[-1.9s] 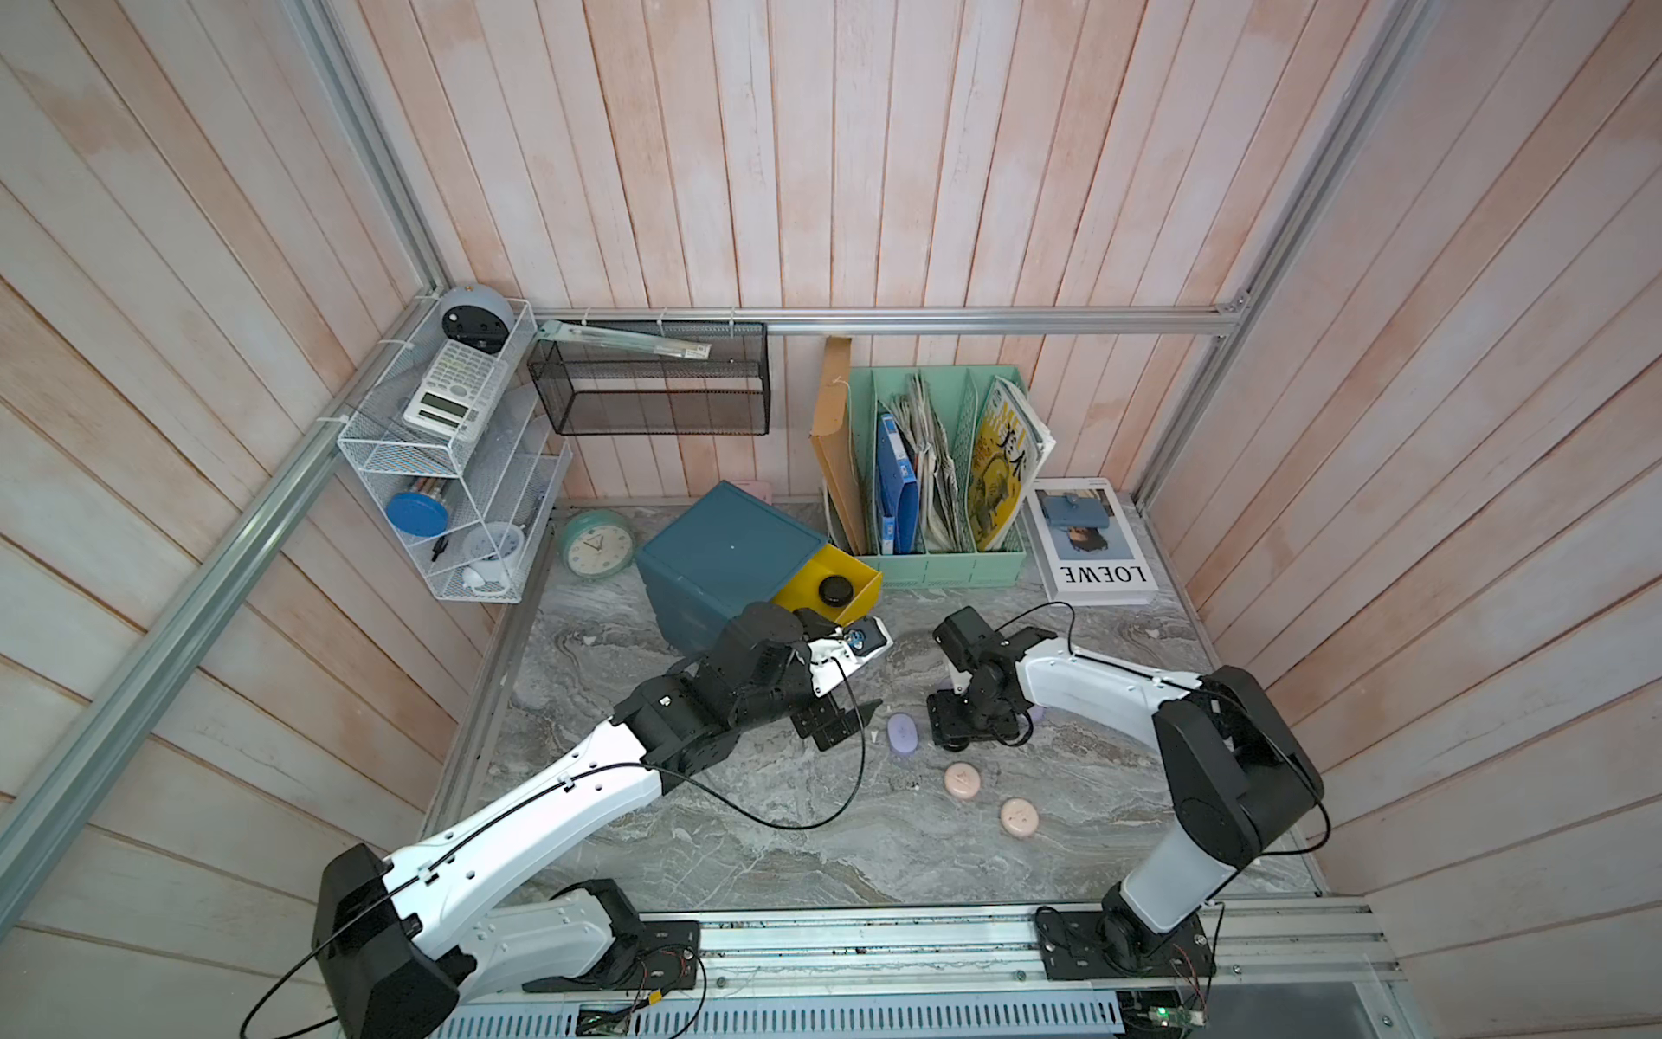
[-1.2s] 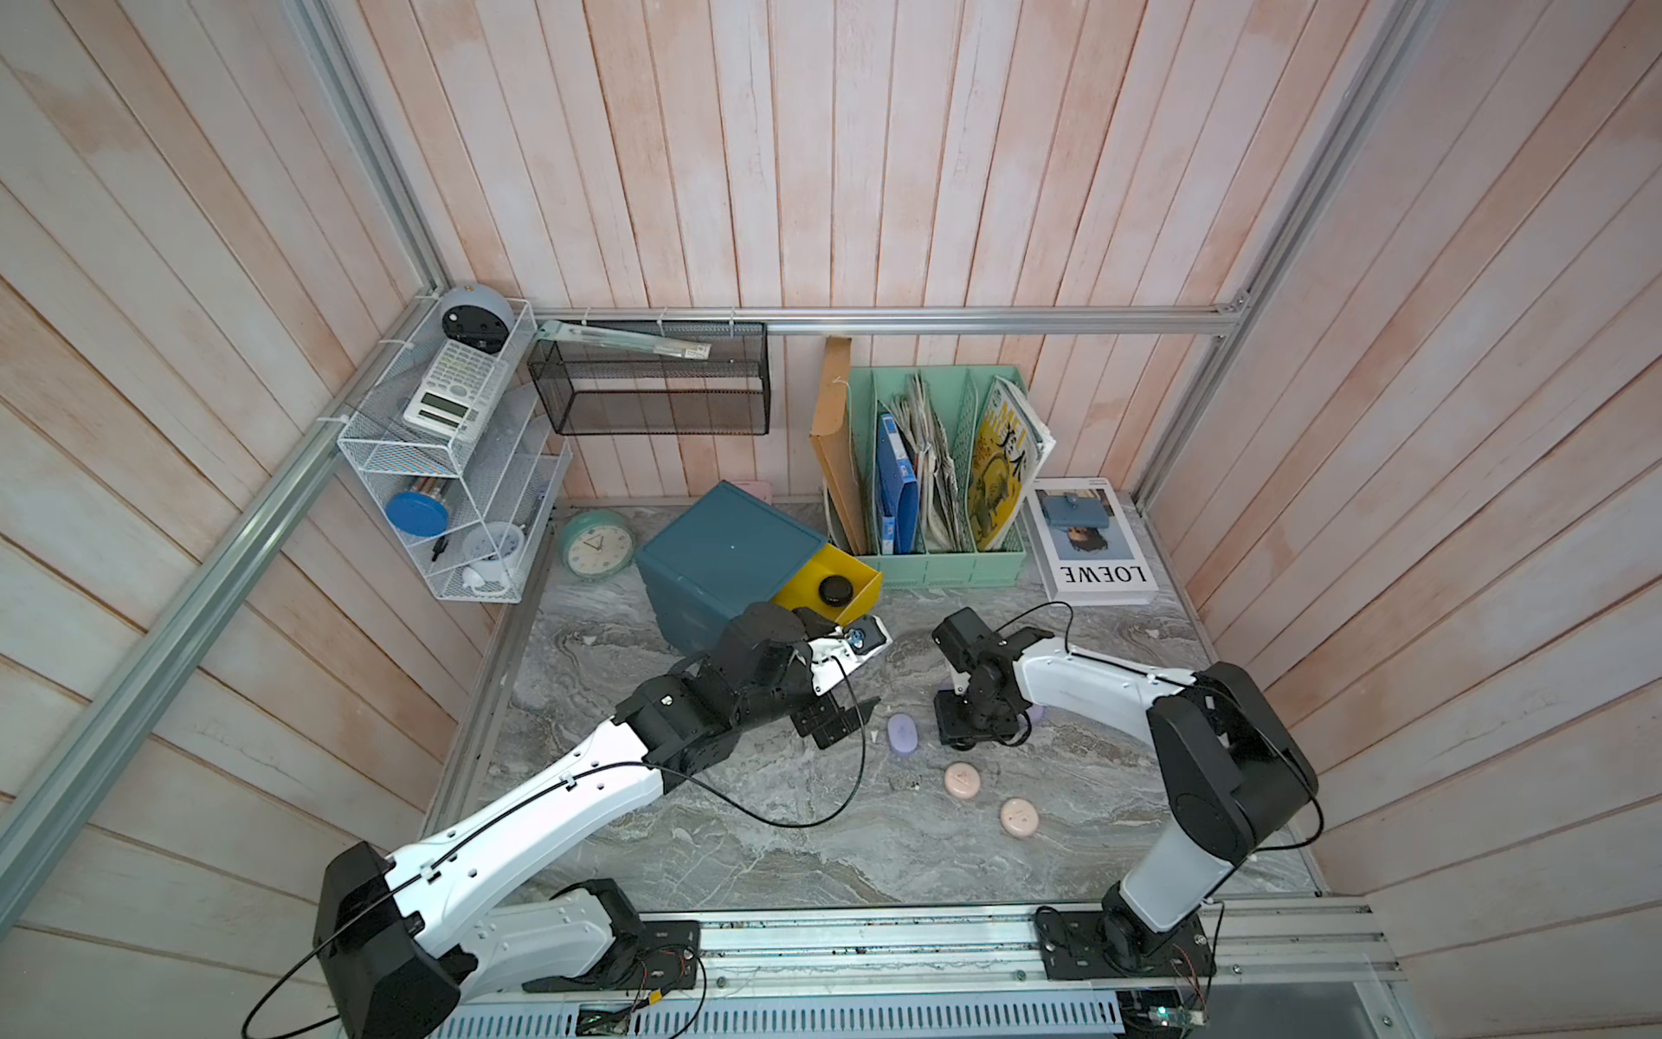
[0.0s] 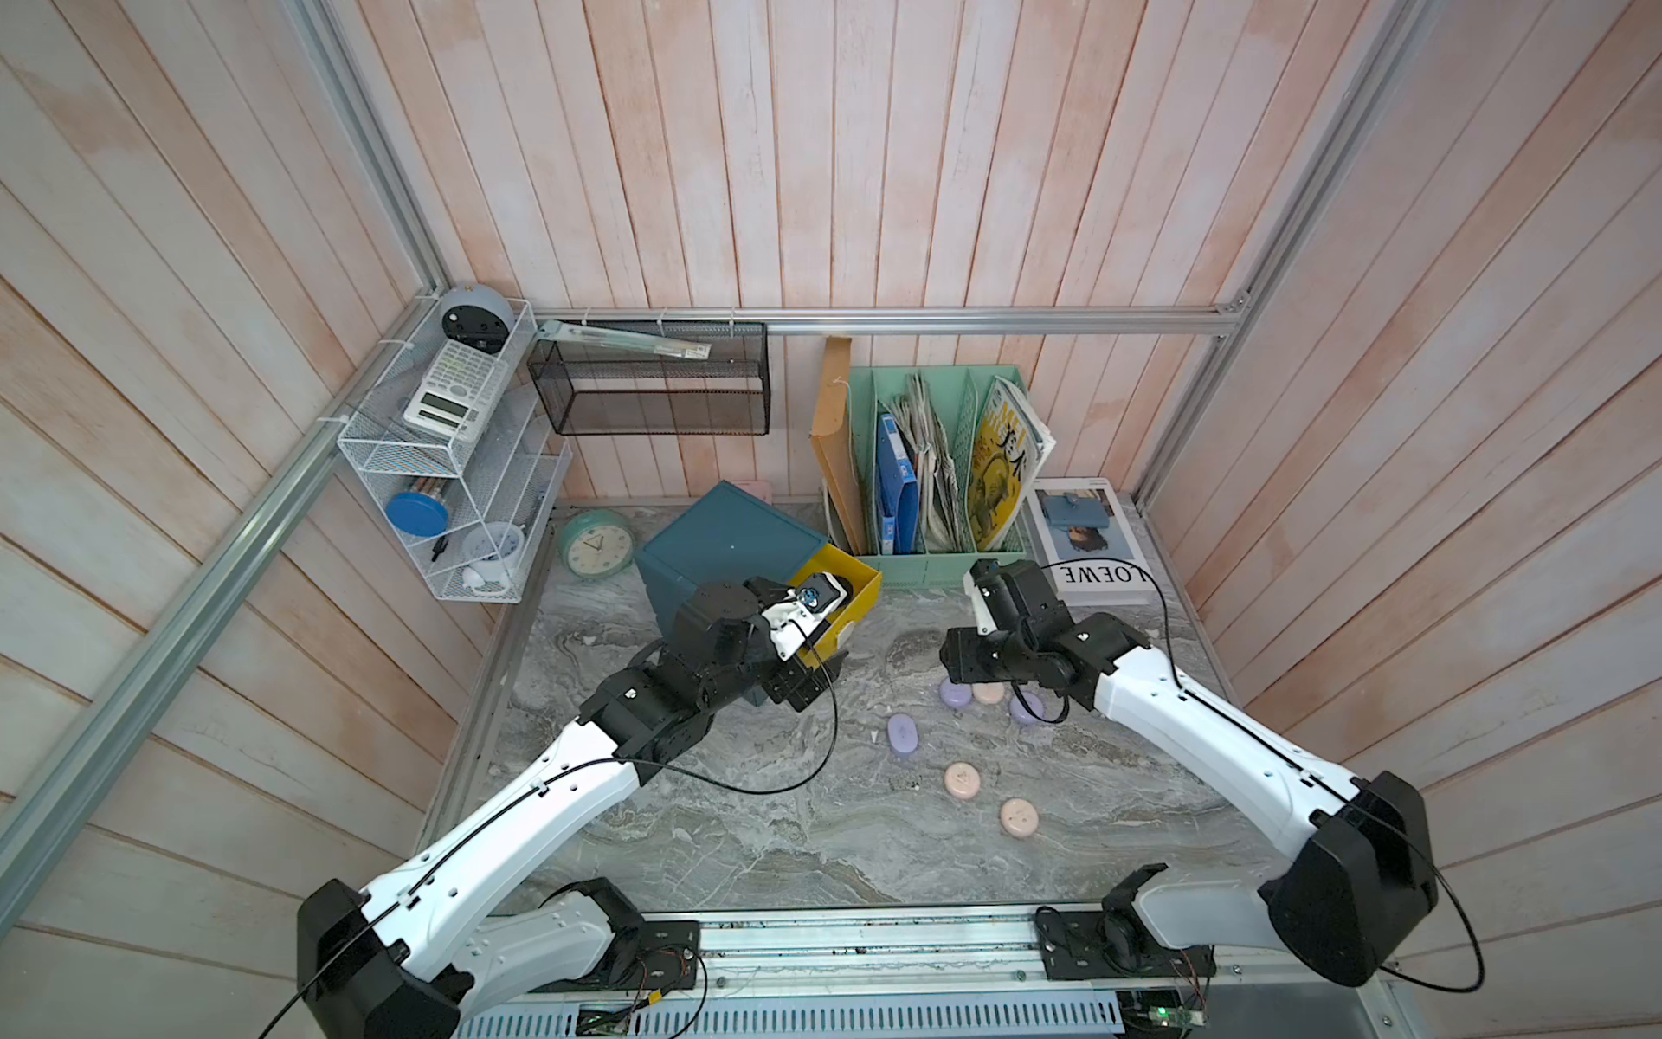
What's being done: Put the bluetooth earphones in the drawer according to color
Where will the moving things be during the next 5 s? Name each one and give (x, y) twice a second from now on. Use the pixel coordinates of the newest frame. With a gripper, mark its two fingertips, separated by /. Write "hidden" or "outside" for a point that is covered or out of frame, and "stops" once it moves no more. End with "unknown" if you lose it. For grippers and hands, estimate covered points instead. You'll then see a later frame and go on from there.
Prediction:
black round earphone case: (956, 660) (925, 605) (875, 575) (842, 582) (829, 587) (824, 599) (823, 610) (823, 610) (823, 610) hidden hidden
robot's left gripper: (793, 592)/(843, 653) (756, 571)/(812, 625) (730, 562)/(790, 610) (718, 559)/(778, 605) stops
robot's right gripper: (943, 654)/(978, 653) (910, 600)/(943, 595) (856, 570)/(887, 561) (827, 579)/(857, 568) (816, 586)/(846, 575) (808, 588)/(850, 572) (820, 586)/(862, 569) (857, 621)/(880, 613) (856, 614)/(859, 613) (832, 600)/(835, 600) (807, 585)/(809, 584)

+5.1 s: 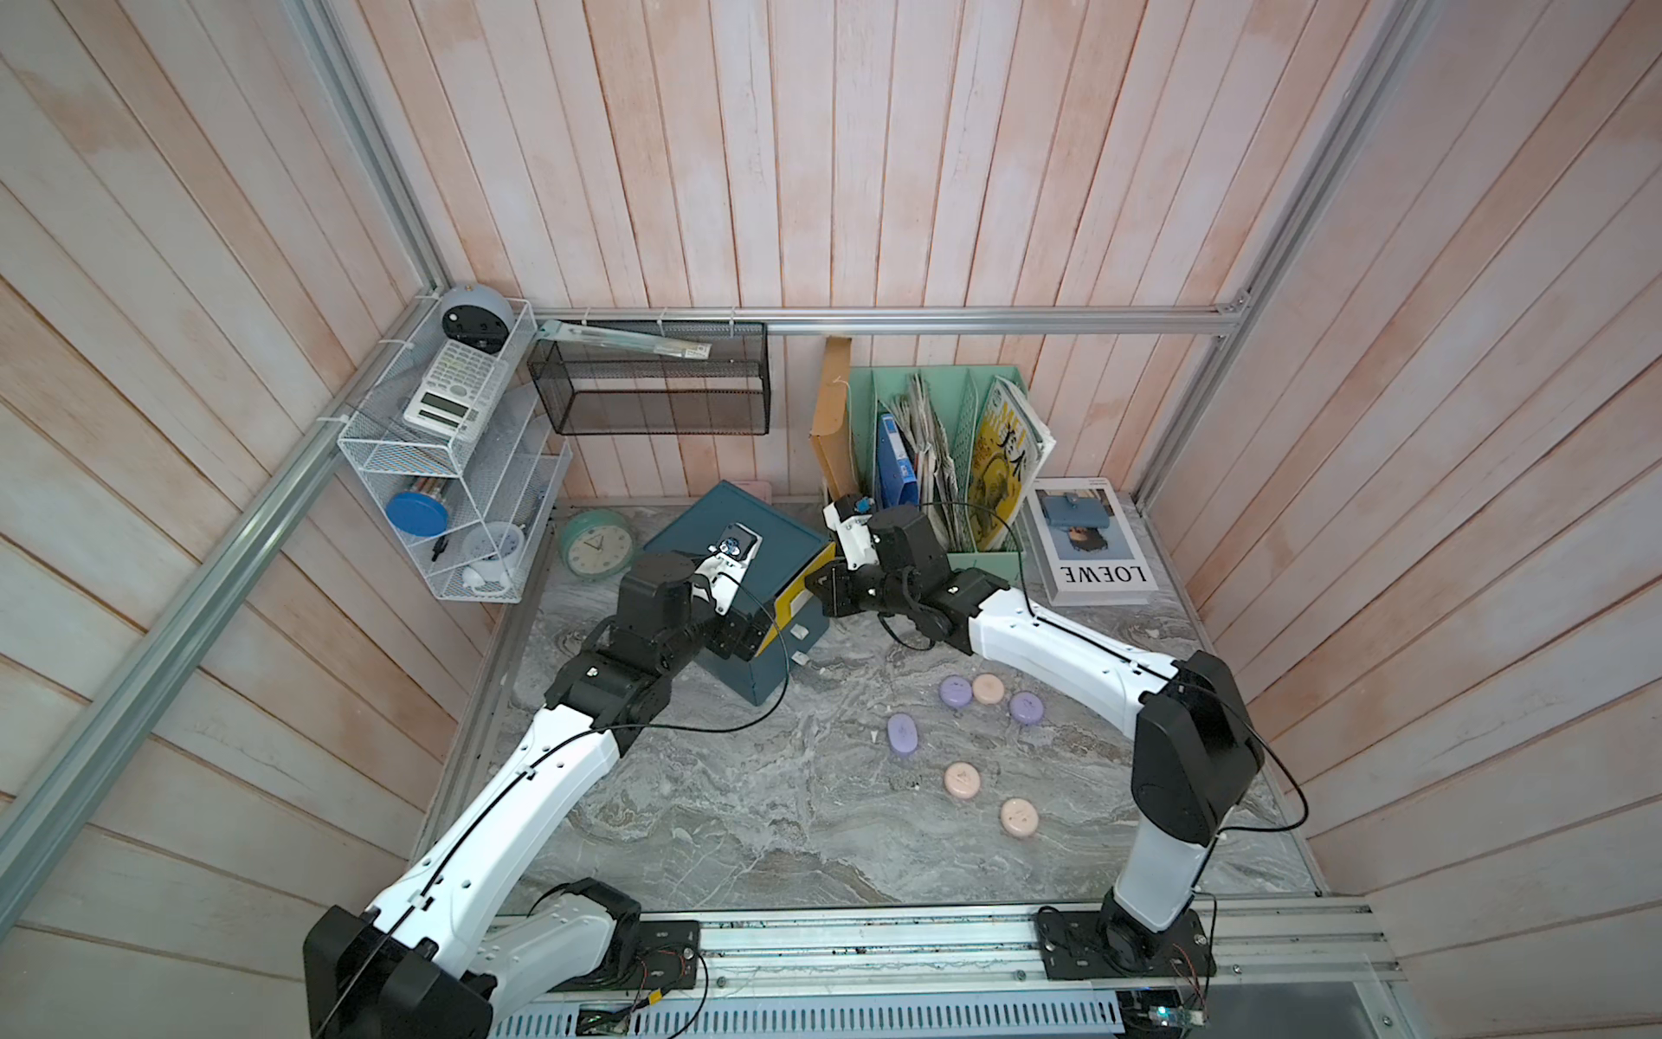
robot's left gripper: (708, 560)/(770, 600) (710, 562)/(772, 601) (707, 559)/(770, 597) (717, 564)/(767, 594) (751, 580)/(754, 582) stops
robot's right gripper: (805, 582)/(807, 582) (802, 581)/(805, 580) (799, 578)/(804, 577) (814, 608)/(832, 606) (813, 616)/(837, 619) (809, 608)/(829, 617) (804, 616)/(822, 627) (794, 625)/(807, 634) (794, 625)/(797, 627) (800, 630)/(801, 631) (824, 647)/(826, 648)

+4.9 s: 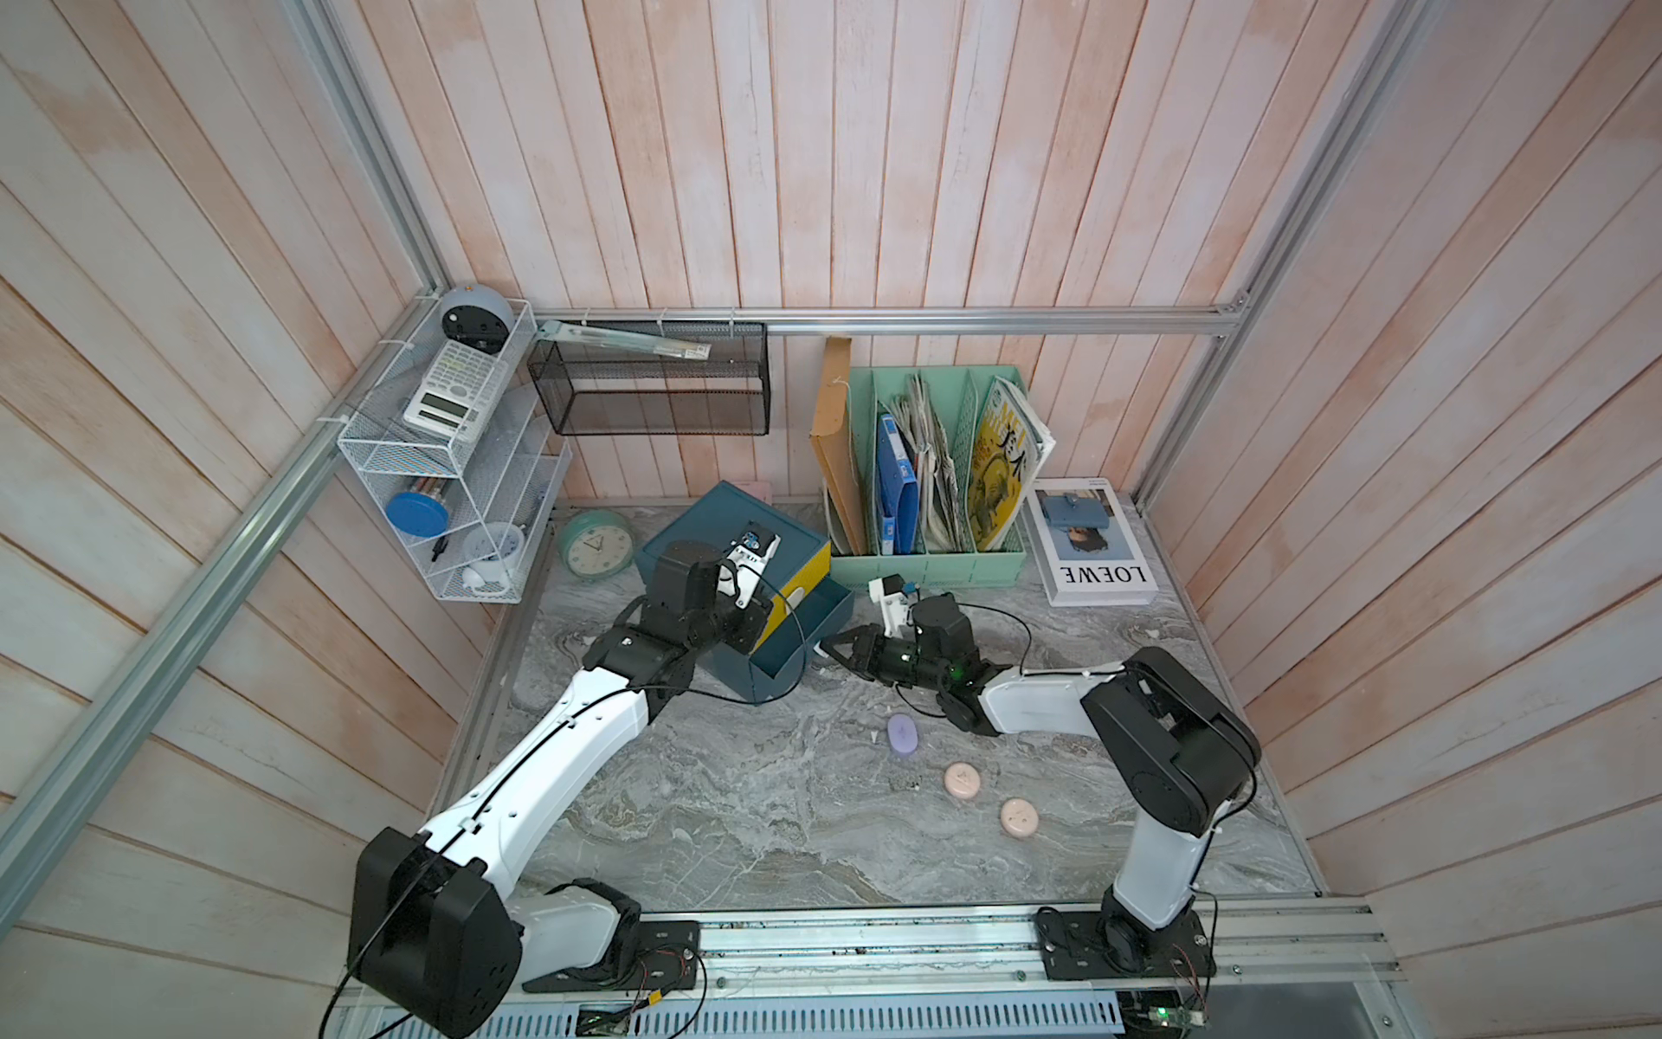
robot's left gripper: (758, 587)/(758, 588) (757, 588)/(757, 588) (757, 588)/(757, 588) (757, 587)/(757, 588) (757, 582)/(757, 582) (773, 568)/(814, 604) (788, 573)/(844, 630) (832, 609)/(878, 673) stops
robot's right gripper: (821, 645)/(823, 646) (833, 654)/(835, 655) (841, 659)/(842, 660) (840, 661)/(847, 665) (850, 668)/(878, 677) (938, 657)/(982, 665) (1006, 669)/(1057, 684) (1006, 701)/(1056, 715) stops

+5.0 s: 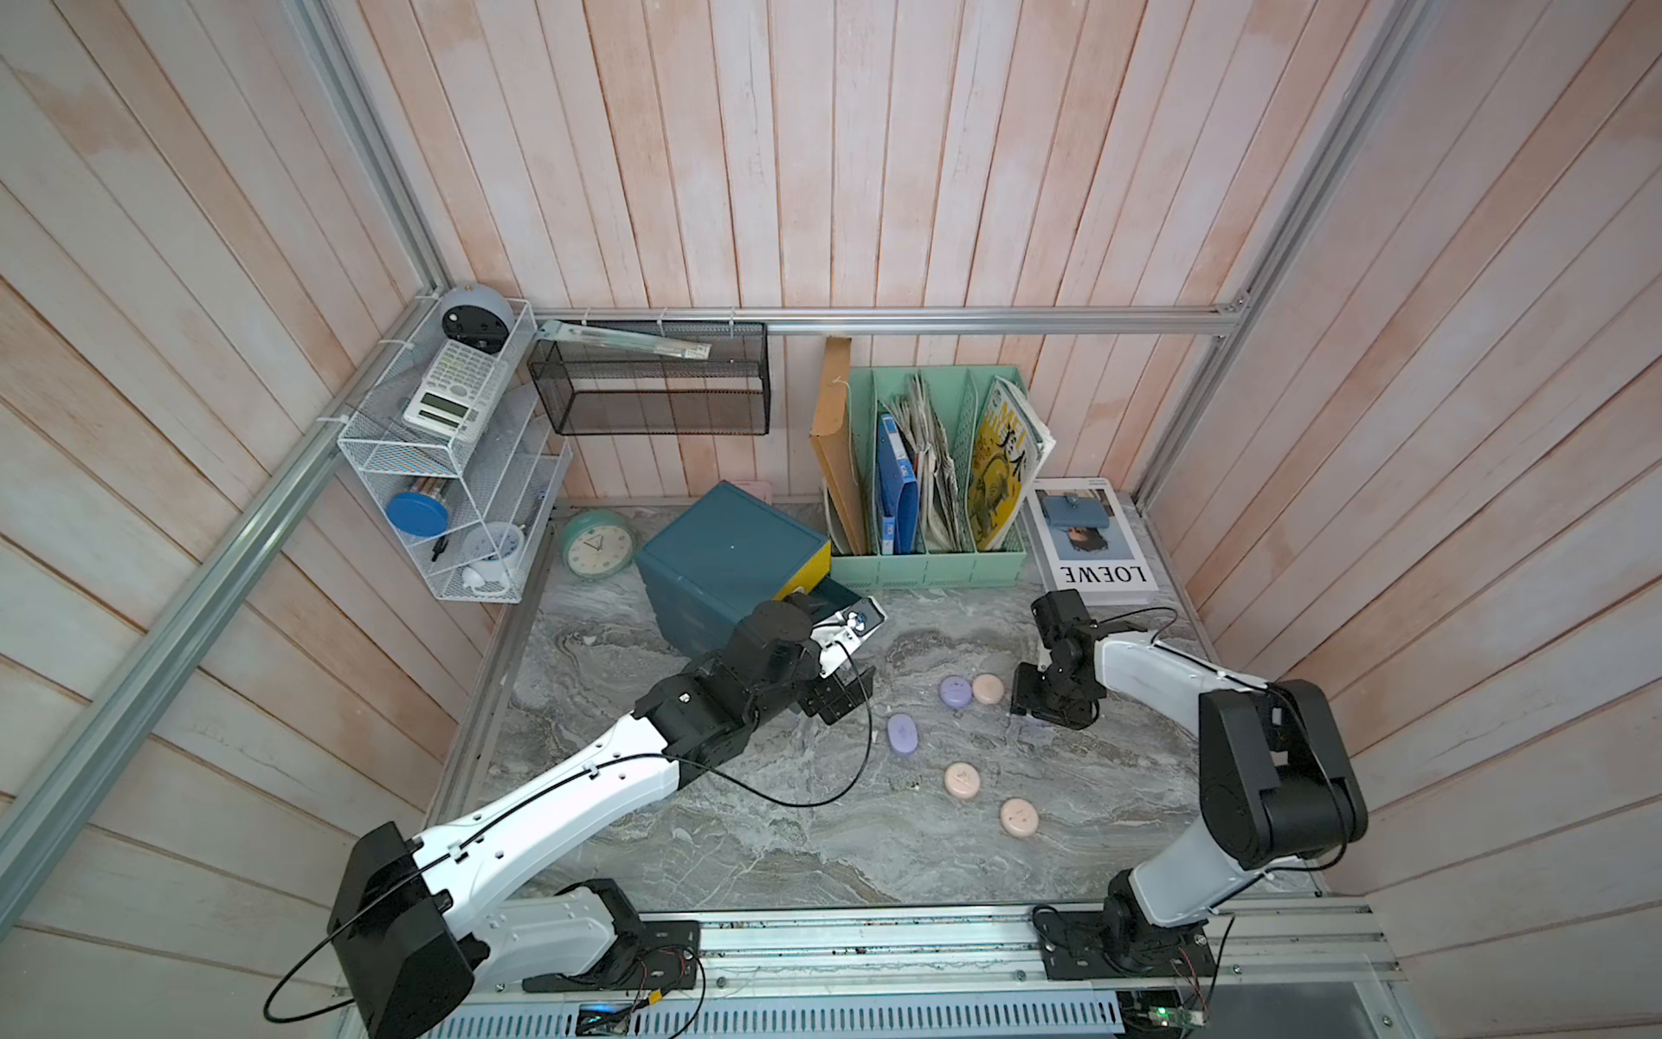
purple round earphone case: (1026, 707) hidden hidden (888, 603) (854, 594) (830, 615) (824, 621) (811, 625) (791, 675) stops
robot's left gripper: (824, 606)/(870, 668) (802, 589)/(854, 648) (784, 576)/(841, 631) (759, 567)/(819, 617) (729, 554)/(793, 595) (726, 554)/(789, 595) (725, 554)/(789, 595) (724, 554)/(787, 596) (723, 551)/(787, 593) (736, 543)/(799, 588) (775, 561)/(831, 612)
robot's right gripper: (1015, 709)/(1050, 718) (1024, 684)/(1060, 692) (997, 650)/(1033, 652) (903, 617)/(934, 609) (835, 606)/(862, 593) (815, 628)/(840, 615) (810, 635)/(835, 624) (802, 626)/(829, 614) (801, 629)/(833, 615) (845, 607)/(882, 598) (910, 633)/(952, 631)

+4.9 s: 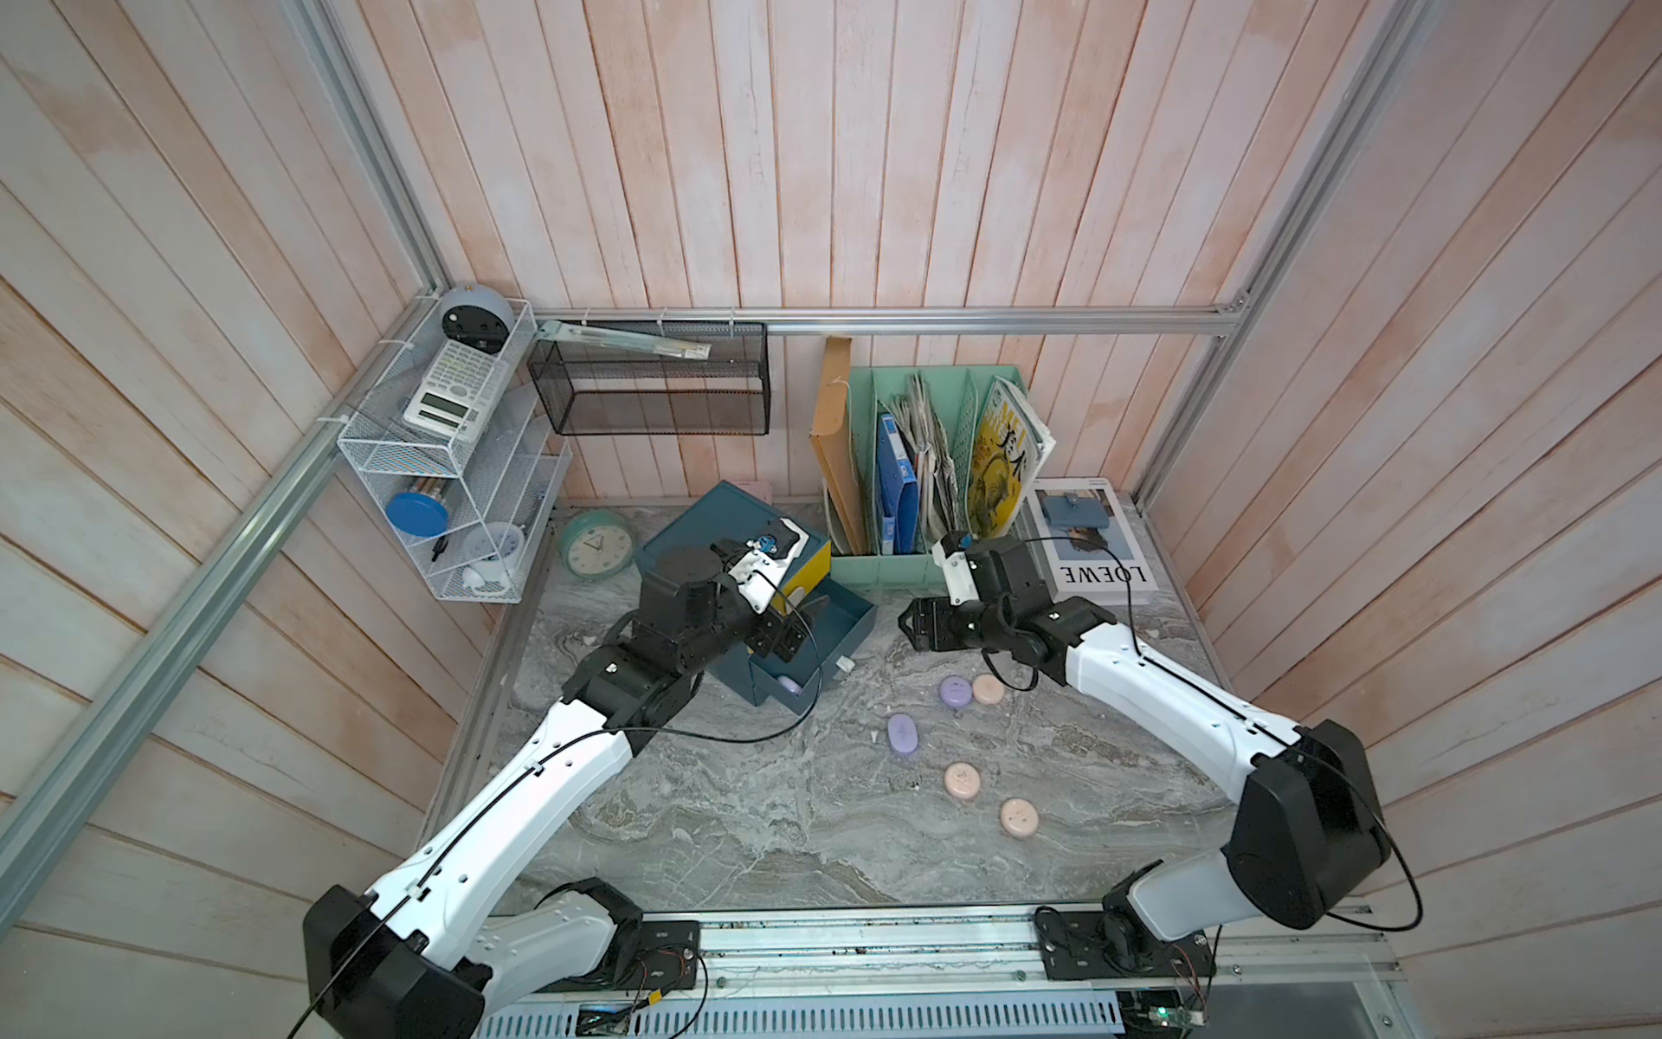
purple round earphone case: (953, 691) (953, 691) (953, 691) (953, 691) (953, 691) hidden hidden hidden hidden (893, 616) (860, 587)
robot's left gripper: (767, 551)/(825, 600) (806, 586)/(857, 643) (821, 600)/(869, 659) (819, 599)/(867, 658) (815, 599)/(863, 658) (807, 593)/(857, 653) (806, 593)/(856, 652) (775, 575)/(829, 630) (753, 566)/(811, 617) (731, 559)/(791, 605) (721, 555)/(782, 599)
robot's right gripper: (899, 622)/(941, 619) (931, 661)/(975, 660) (929, 678)/(973, 676) (935, 691)/(978, 688) (941, 698)/(980, 694) (945, 698)/(978, 694) (944, 699)/(976, 696) (938, 670)/(971, 667) (918, 640)/(951, 637) (878, 624)/(909, 616) (844, 598)/(873, 589)

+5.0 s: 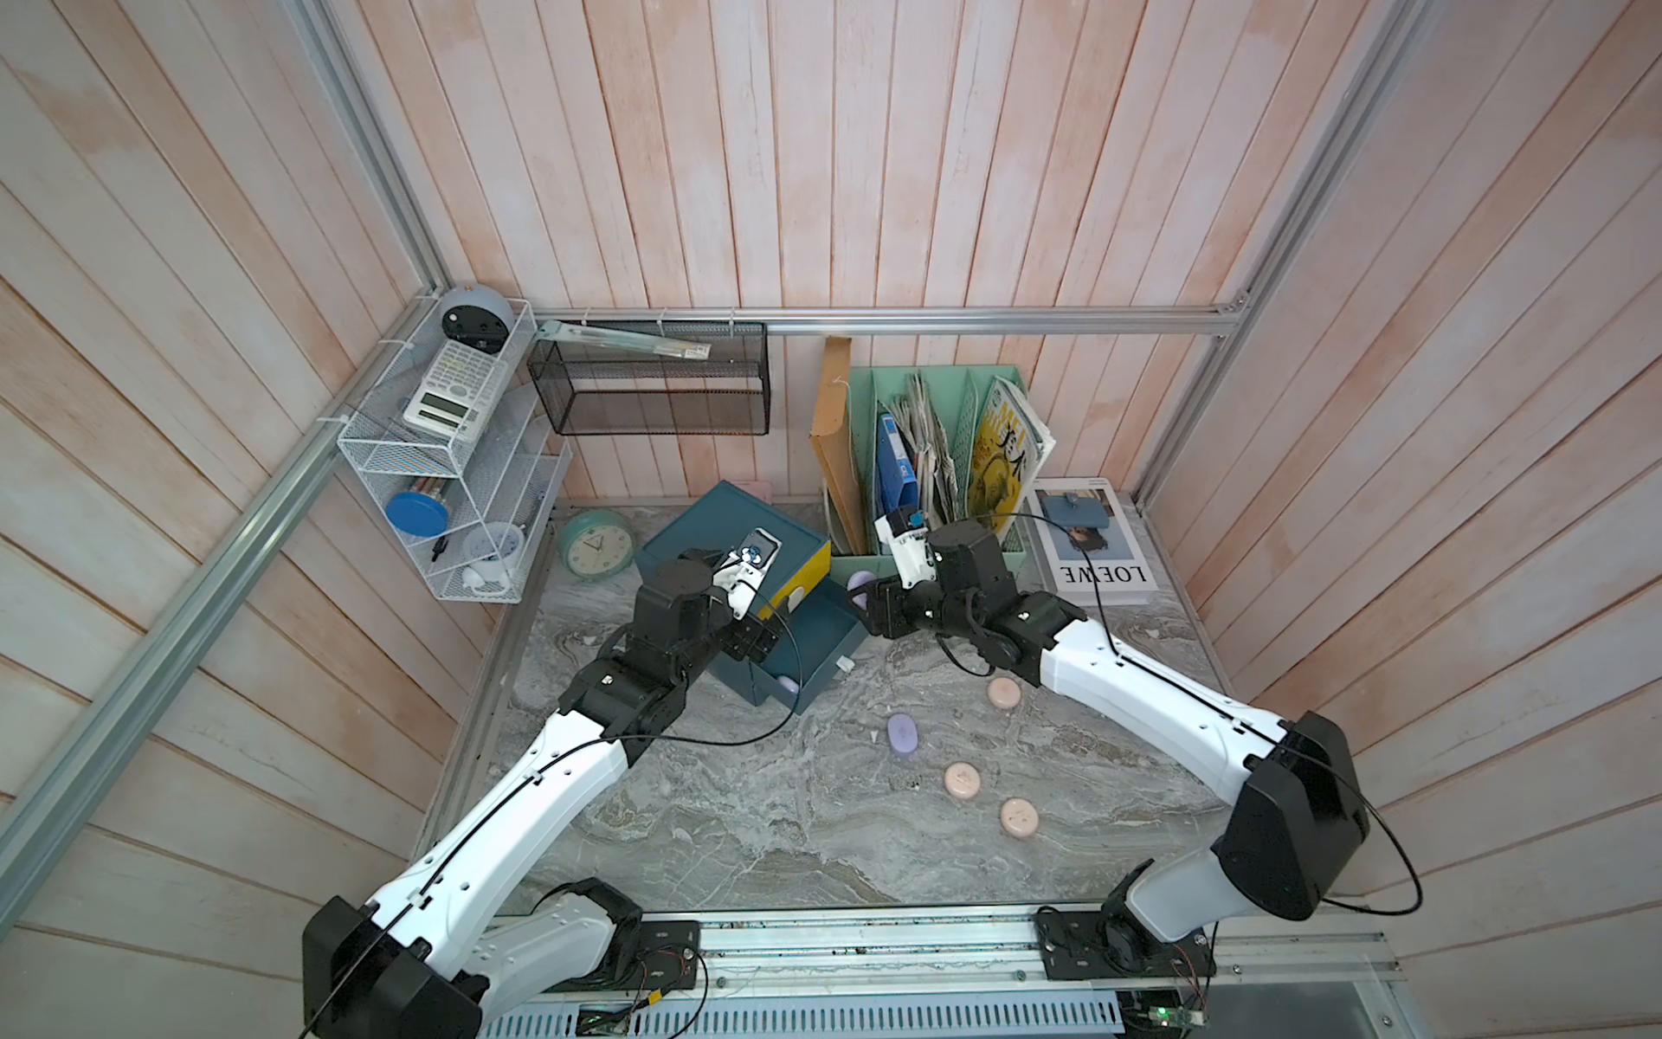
purple round earphone case: (860, 587) (842, 598) (830, 607) (828, 615) (828, 621) stops
robot's left gripper: (720, 555)/(782, 599) (712, 555)/(775, 597) (711, 552)/(775, 595) (711, 552)/(774, 595) (710, 552)/(774, 595) (720, 554)/(783, 600) (749, 572)/(805, 625) (771, 591)/(820, 650) (790, 631)/(825, 698) stops
robot's right gripper: (844, 598)/(873, 589) (820, 607)/(847, 599) (813, 614)/(840, 608) (808, 617)/(842, 610) (809, 618)/(849, 609) (838, 623)/(882, 609) (872, 668)/(917, 653) (893, 719)/(939, 707) (885, 736)/(931, 725) stops

